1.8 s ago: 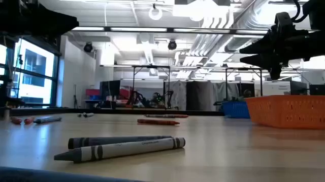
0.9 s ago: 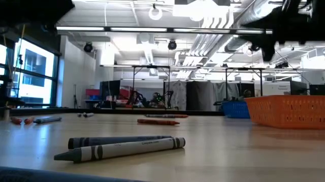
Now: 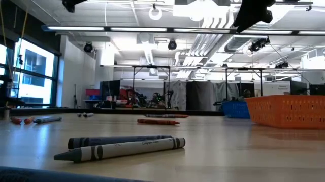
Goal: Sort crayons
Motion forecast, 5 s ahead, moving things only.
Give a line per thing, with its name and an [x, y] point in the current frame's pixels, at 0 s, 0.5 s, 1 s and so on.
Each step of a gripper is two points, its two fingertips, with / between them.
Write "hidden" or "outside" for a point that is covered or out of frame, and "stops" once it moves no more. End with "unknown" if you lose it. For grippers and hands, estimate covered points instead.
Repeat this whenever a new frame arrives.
robot's left gripper: outside [111, 10]/[111, 7] [111, 10]/[111, 6] [110, 7]/[109, 3] stops
robot's right gripper: [236, 28]/[239, 33] [294, 41]/[296, 47] outside outside outside outside outside outside outside outside outside

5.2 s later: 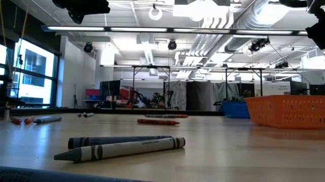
robot's left gripper: [110, 9]/[108, 5] [110, 11]/[109, 7] [112, 20]/[111, 16] stops

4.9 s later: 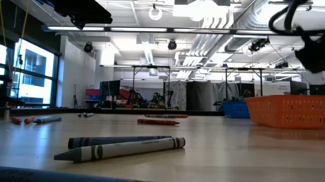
white crayon: hidden [233, 142] [105, 125] [52, 121] [45, 120] stops
robot's right gripper: outside outside outside outside outside outside outside outside outside outside [307, 69]/[307, 69]

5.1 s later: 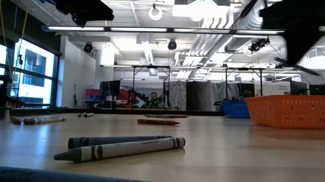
dark blue crayon: [298, 67] [254, 70] [243, 85] [241, 98] hidden hidden hidden hidden hidden hidden hidden
robot's left gripper: [114, 16]/[112, 13] [115, 13]/[114, 10] outside [129, 0]/outside stops
robot's right gripper: [289, 66]/[289, 66] [251, 69]/[251, 69] [242, 80]/[242, 80] [242, 97]/[242, 97] [242, 100]/[246, 99] [243, 84]/[247, 83] [289, 39]/[295, 45] outside outside outside outside

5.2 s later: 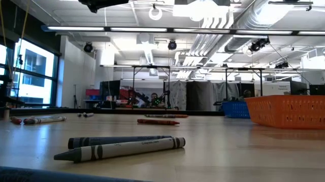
grey-blue crayon: hidden hidden hidden hidden [272, 70] [250, 79] [244, 86] [243, 93] [241, 101] hidden hidden
robot's left gripper: outside outside outside outside outside outside outside [131, 3]/[132, 2] stops
robot's right gripper: outside outside outside outside [266, 70]/[266, 70] [242, 78]/[242, 78] [246, 93]/[246, 93] [242, 98]/[242, 98] [242, 100]/[242, 100] [240, 101]/[243, 99] [240, 91]/[244, 90]

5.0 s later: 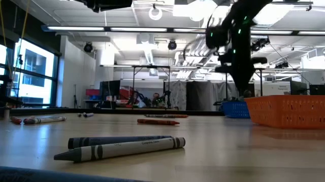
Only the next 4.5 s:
robot's left gripper: [131, 4]/[132, 2] [131, 4]/[132, 3] [131, 3]/[132, 2] [131, 4]/[132, 2] [131, 4]/[132, 2] [131, 4]/[132, 2] [131, 4]/[132, 2] [131, 2]/outside outside outside
robot's right gripper: [239, 89]/[243, 88] [261, 60]/[266, 64] outside outside outside outside outside outside [249, 66]/[249, 66] [175, 9]/[175, 9]

